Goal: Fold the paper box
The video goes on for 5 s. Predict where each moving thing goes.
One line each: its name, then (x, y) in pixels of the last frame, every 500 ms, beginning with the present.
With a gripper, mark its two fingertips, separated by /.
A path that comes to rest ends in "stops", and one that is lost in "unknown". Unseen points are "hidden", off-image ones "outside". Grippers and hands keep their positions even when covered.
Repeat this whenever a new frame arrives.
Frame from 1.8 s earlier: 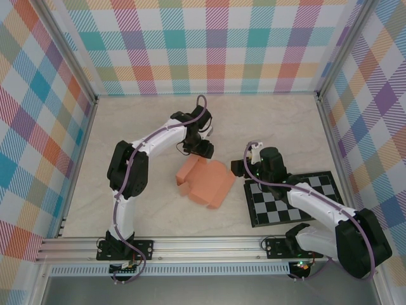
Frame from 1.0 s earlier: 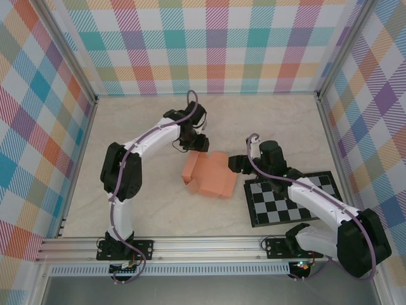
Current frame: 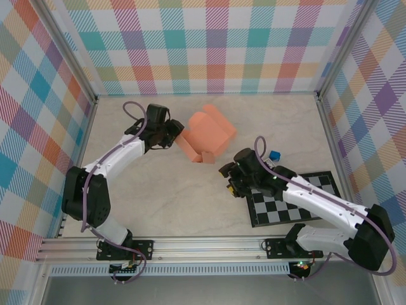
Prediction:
orange paper box: (206, 133) (204, 132) (205, 131) (205, 131) (208, 132) (210, 137) (211, 140) (212, 141) (215, 135) (214, 131) (214, 126)
robot's left gripper: (175, 136)/(180, 129) (173, 141)/(177, 133) (176, 140)/(179, 132) (178, 136)/(182, 129) (182, 134)/(186, 128) (186, 140)/(190, 134) (187, 144)/(192, 138) (187, 149)/(192, 143) (191, 140)/(195, 133) (192, 138)/(194, 131) (191, 139)/(191, 131)
robot's right gripper: (221, 174)/(228, 185) (208, 159)/(211, 171) (204, 148)/(207, 159) (202, 151)/(205, 159) (202, 155)/(206, 161) (206, 162)/(211, 169) (210, 168)/(211, 169) (210, 171)/(212, 172) (212, 151)/(222, 158) (237, 145)/(245, 157) (230, 138)/(231, 155)

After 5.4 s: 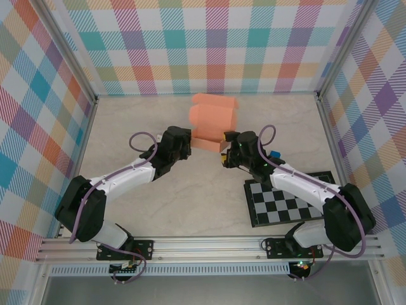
orange paper box: (213, 123) (214, 121) (212, 122) (212, 125) (211, 128) (207, 137) (201, 146) (197, 153) (203, 163) (214, 167) (219, 171)
robot's left gripper: (190, 142)/(190, 134) (190, 140)/(191, 132) (190, 141)/(190, 133) (189, 144)/(190, 135) (192, 148)/(194, 134) (173, 154)/(178, 133) (141, 168)/(156, 151) (138, 170)/(155, 154) (140, 172)/(158, 157) (158, 166)/(177, 160) (160, 162)/(180, 159)
robot's right gripper: (223, 137)/(222, 153) (221, 134)/(220, 147) (220, 137)/(220, 147) (217, 141)/(219, 150) (221, 141)/(223, 150) (220, 150)/(225, 157) (215, 153)/(220, 159) (213, 156)/(219, 163) (221, 154)/(229, 161) (228, 152)/(238, 155) (233, 152)/(243, 150)

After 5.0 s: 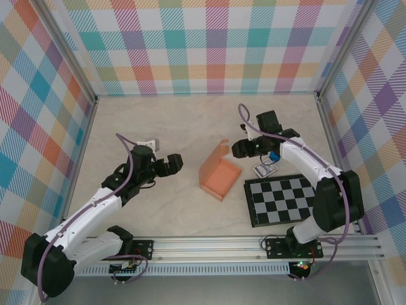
robot's left gripper: (160, 162)/(179, 159) (155, 166)/(173, 158) (157, 169)/(174, 159) (157, 169)/(174, 160) (158, 168)/(175, 160) (172, 170)/(189, 166) (189, 159)/(208, 159) (200, 152)/(219, 157) (201, 154)/(214, 159) (204, 153)/(204, 153) (201, 149)/(201, 149)
robot's right gripper: (233, 152)/(243, 150) (233, 172)/(238, 164) (229, 165)/(232, 158) (226, 166)/(229, 158) (224, 158)/(226, 153) (232, 154)/(238, 150) (250, 138)/(258, 139) (252, 140)/(259, 141) (253, 144)/(260, 148) (248, 147)/(255, 154) (227, 156)/(232, 165)

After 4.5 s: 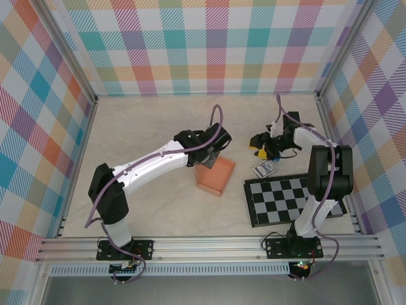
robot's right gripper: (248, 147)/(255, 154) (227, 156)/(232, 165) (227, 154)/(230, 164) (225, 156)/(228, 165) (224, 158)/(227, 166) (227, 159)/(234, 163) (227, 168)/(235, 161) (227, 170)/(231, 164) (226, 174)/(228, 167) stops

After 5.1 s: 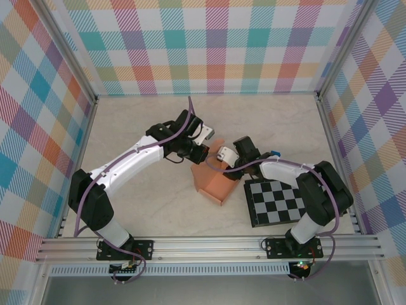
orange paper box: (216, 172) (217, 172) (217, 172) (217, 172) (214, 173) (211, 174) (207, 167) (207, 165) (207, 165) (207, 166) (211, 168)
robot's left gripper: (205, 156)/(205, 156) (206, 156)/(206, 156) (206, 156)/(206, 156) (206, 156)/(206, 156) (206, 157)/(206, 157) (202, 156)/(202, 156) (204, 150)/(204, 150) (196, 128)/(209, 150) (161, 150)/(181, 145) (167, 153)/(183, 141) (167, 153)/(182, 142)
robot's right gripper: (225, 172)/(230, 163) (227, 168)/(230, 164) (227, 168)/(229, 164) (227, 168)/(230, 163) (225, 170)/(231, 160) (237, 157)/(247, 149) (254, 141)/(267, 144) (250, 138)/(261, 144) (230, 135)/(240, 142) (221, 141)/(230, 150) (223, 137)/(233, 145)

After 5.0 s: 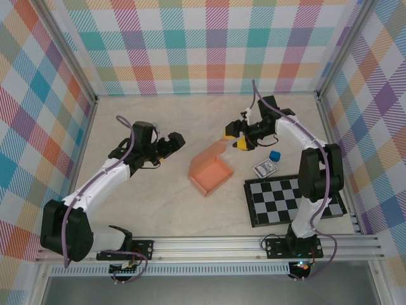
robot's left gripper: (167, 153)/(183, 142) (168, 164)/(186, 163) (181, 167)/(196, 174) (185, 165)/(192, 170) (188, 159)/(191, 163) (187, 141)/(197, 152) (172, 142)/(192, 146) (182, 153)/(194, 136) (188, 163)/(197, 143) (183, 161)/(194, 142) (179, 154)/(191, 137)
robot's right gripper: (223, 137)/(233, 146) (228, 141)/(238, 135) (223, 152)/(227, 140) (225, 154)/(227, 140) (226, 159)/(229, 145) (227, 159)/(233, 148) (236, 145)/(253, 143) (235, 137)/(246, 155) (228, 141)/(235, 162) (230, 139)/(239, 160) (237, 139)/(246, 159)

